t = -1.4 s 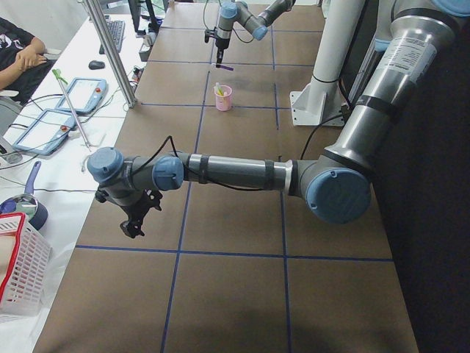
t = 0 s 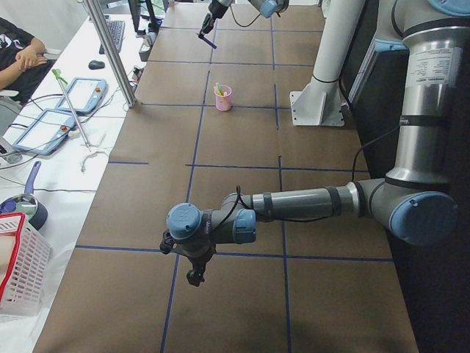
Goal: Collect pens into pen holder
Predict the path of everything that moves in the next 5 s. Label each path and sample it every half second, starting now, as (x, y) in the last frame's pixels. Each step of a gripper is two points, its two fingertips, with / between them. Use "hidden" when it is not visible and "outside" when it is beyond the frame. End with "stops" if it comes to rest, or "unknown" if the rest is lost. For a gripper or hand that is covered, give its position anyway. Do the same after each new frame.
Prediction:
purple pen: (208, 42) (209, 56) (211, 71) (213, 83) (218, 87) (220, 91) (221, 94) (222, 97) stops
robot's left gripper: (202, 279)/(213, 253) (208, 280)/(219, 254) (210, 281)/(221, 255) (210, 281)/(221, 255) (209, 282)/(220, 256) (209, 281)/(220, 256) (210, 281)/(221, 255) (213, 277)/(222, 251) (213, 271)/(220, 244) (212, 266)/(219, 241) (213, 266)/(219, 241)
robot's right gripper: (201, 41)/(201, 39) (201, 58)/(201, 56) (203, 77)/(203, 75) (210, 85)/(210, 83) (215, 87)/(215, 85) (217, 86)/(217, 80) (218, 74)/(217, 64) (211, 51)/(211, 42) (215, 33)/(213, 25) (215, 18)/(212, 12) (226, 6)/(222, 1)

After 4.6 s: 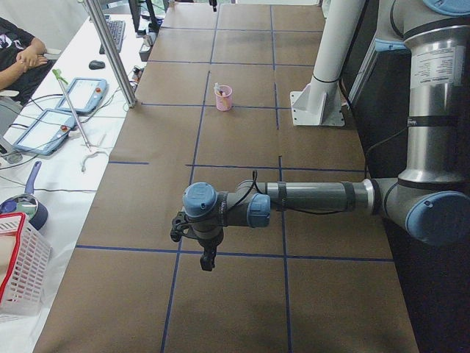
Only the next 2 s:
robot's right gripper: (216, 14)/(212, 8) (230, 5)/(226, 0) (240, 5)/outside stops

